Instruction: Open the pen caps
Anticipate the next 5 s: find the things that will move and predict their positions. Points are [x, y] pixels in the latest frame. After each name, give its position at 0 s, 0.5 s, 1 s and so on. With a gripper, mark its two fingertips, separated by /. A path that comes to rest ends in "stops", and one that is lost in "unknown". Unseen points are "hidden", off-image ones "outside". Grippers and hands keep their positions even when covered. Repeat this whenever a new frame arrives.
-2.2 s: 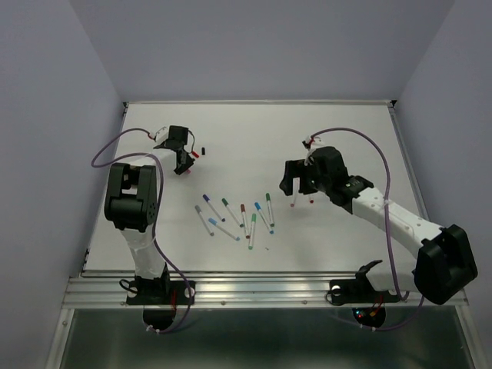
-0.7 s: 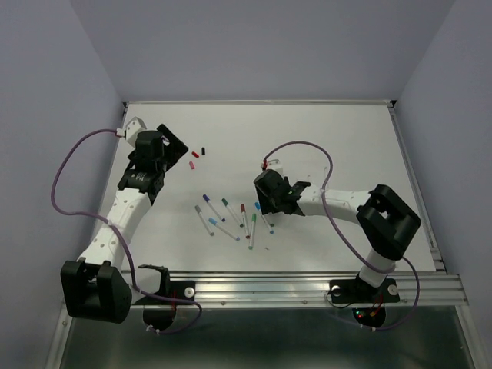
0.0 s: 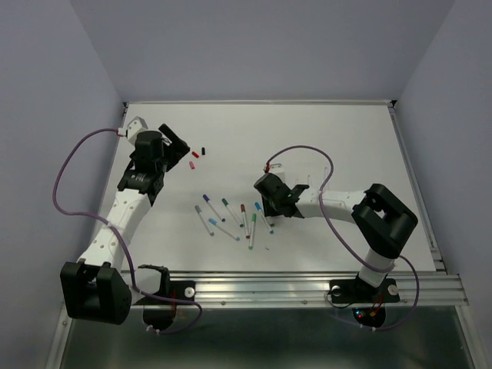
white pen with dark green end: [270, 211] [273, 208] [269, 199] [261, 187] [258, 184] [258, 182] [258, 181] [258, 177] [271, 214] [298, 198] [307, 193]
robot's left gripper: [166, 159]/[185, 143] [172, 159]/[191, 144] [209, 156]/[227, 148] [245, 164]/[260, 160] [254, 166]/[262, 163] [259, 167]/[261, 166] [259, 167]/[261, 166] [258, 162]/[260, 161] [232, 122]/[234, 120] [220, 130]/[222, 128] [195, 158]/[198, 156]
robot's right gripper: [268, 209]/[276, 208] [271, 209]/[273, 209] [268, 194]/[270, 193] [258, 186]/[260, 185] [256, 182]/[258, 182] [256, 179]/[257, 178] [253, 181]/[258, 179] [253, 180]/[255, 179] [266, 213]/[267, 212] [285, 197]/[287, 197] [303, 195]/[305, 196]

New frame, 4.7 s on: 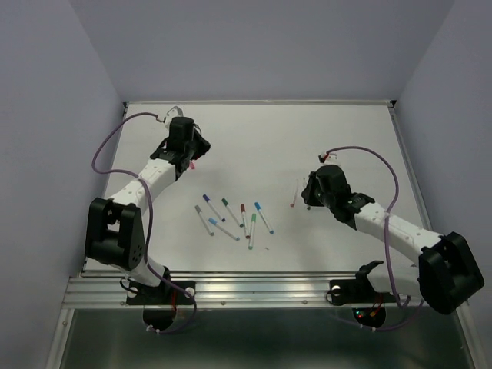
white pen with dark green end: [308, 192] [306, 194] [298, 201] [298, 201] [298, 201] hidden [298, 201] stops
white pen with blue end: [264, 219] [264, 219] [264, 219] [264, 219] [264, 219] [264, 219] [264, 219] [268, 218] [268, 197] [264, 185] [261, 183]
blue pen cap: [258, 206] [258, 206] [258, 206] [258, 206] [258, 206] hidden hidden [260, 206] [260, 182] [259, 170] hidden
robot's left gripper: [206, 145]/[208, 143] [194, 166]/[197, 165] [197, 163]/[199, 161] [197, 166]/[202, 163] [193, 168]/[208, 159] [183, 142]/[203, 128] [181, 155]/[201, 142] [183, 155]/[204, 142] [199, 155]/[219, 146] [242, 160]/[259, 159] [255, 163]/[263, 163]
robot's right gripper: [301, 194]/[303, 194] [303, 196]/[305, 196] [298, 197]/[310, 198] [287, 188]/[309, 189] [280, 197]/[301, 193] [262, 215]/[283, 205] [260, 223]/[275, 214] [269, 219]/[270, 218] [268, 200]/[269, 199] [262, 185]/[263, 184] [259, 184]/[260, 183]

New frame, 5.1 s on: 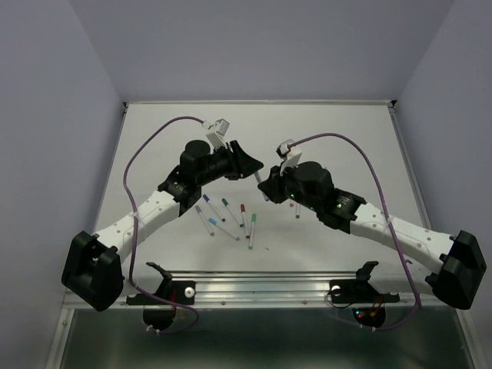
white pen with blue end: [260, 182] [260, 181] [259, 180] [261, 184] [282, 191] [303, 198] [306, 197] [306, 202] stops
robot's left gripper: [256, 164]/[263, 164] [259, 164]/[262, 163] [259, 163]/[261, 162] [260, 166]/[263, 166] [217, 125]/[219, 123] [188, 160]/[190, 158] [184, 179]/[187, 177] [186, 178]/[189, 176] [184, 180]/[195, 173] [174, 164]/[194, 151] [172, 169]/[192, 155]
robot's right gripper: [259, 183]/[260, 183] [258, 183]/[260, 182] [254, 179]/[255, 178] [256, 189]/[257, 189] [266, 222]/[267, 221] [296, 197]/[297, 198] [304, 198]/[305, 198] [298, 197]/[312, 197] [283, 200]/[306, 198] [255, 222]/[278, 215] [249, 221]/[273, 216]

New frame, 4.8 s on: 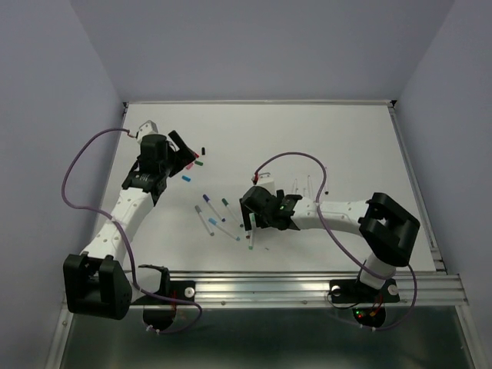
white pen with light green end: [252, 232] [257, 234] [259, 235] [259, 235] [260, 235] [264, 237] [270, 232] [267, 205] [257, 189] [253, 186] [252, 185]
light green pen cap: [252, 218] hidden hidden hidden hidden hidden hidden [261, 184] hidden hidden hidden
robot's left gripper: [172, 165]/[192, 152] [173, 169]/[193, 156] [174, 172]/[194, 159] [175, 172]/[195, 159] [181, 172]/[201, 160] [182, 170]/[201, 159] [182, 170]/[202, 159] [213, 171]/[230, 165] [244, 172]/[257, 171] [250, 173]/[258, 171] [249, 171]/[257, 170]
robot's right gripper: [249, 221]/[273, 215] [254, 225]/[277, 221] [263, 228]/[283, 223] [252, 226]/[275, 225] [256, 232]/[275, 238] [261, 234]/[271, 236] [267, 231]/[268, 231] [269, 199]/[270, 199] [254, 186]/[255, 186] [248, 184]/[249, 183] [248, 184]/[249, 183]

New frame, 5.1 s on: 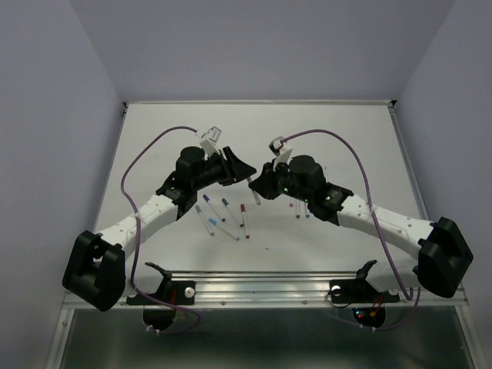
white pen with light green end: [252, 185] [251, 190] [251, 186] [251, 184] [250, 183] [262, 208] [284, 205] [314, 194] [321, 190] [320, 193] [320, 194]
robot's left gripper: [249, 171]/[256, 169] [248, 169]/[253, 168] [248, 168]/[253, 168] [249, 169]/[251, 168] [248, 169]/[250, 168] [236, 148]/[238, 147] [192, 132]/[195, 131] [181, 174]/[184, 172] [183, 182]/[185, 180] [182, 186]/[189, 181] [177, 181]/[196, 167]
robot's right gripper: [249, 184]/[249, 183] [248, 189]/[249, 189] [248, 185]/[249, 185] [247, 183]/[248, 183] [246, 185]/[247, 185] [255, 198]/[256, 197] [276, 211]/[277, 211] [313, 192]/[314, 192] [320, 190]/[322, 190] [315, 190]/[324, 191] [283, 186]/[305, 183]

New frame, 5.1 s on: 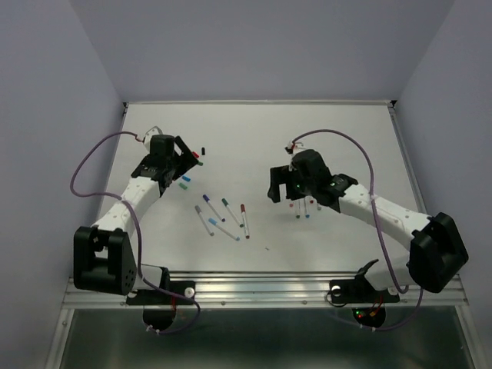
white pen with red-brown end: [245, 222] [246, 222] [250, 221] [257, 218] [255, 207] [247, 190] [246, 188] [245, 185] [247, 188] [255, 208] [266, 229]
red-brown pen cap: [243, 208] hidden hidden hidden [248, 192] hidden hidden hidden hidden hidden hidden
robot's left gripper: [175, 174]/[194, 160] [170, 170]/[190, 156] [172, 173]/[191, 159] [173, 174]/[193, 160] [208, 173]/[225, 165] [235, 173]/[249, 168] [241, 170]/[244, 169] [243, 167]/[245, 166] [243, 167]/[245, 167] [237, 157]/[239, 156] [180, 129]/[182, 127]
robot's right gripper: [269, 193]/[291, 188] [244, 211]/[267, 203] [244, 217]/[264, 210] [257, 224]/[257, 224] [255, 207]/[255, 207] [247, 190]/[247, 190] [245, 190]/[245, 190] [244, 184]/[244, 184] [236, 186]/[242, 183] [243, 188]/[243, 188] [268, 212]/[268, 212]

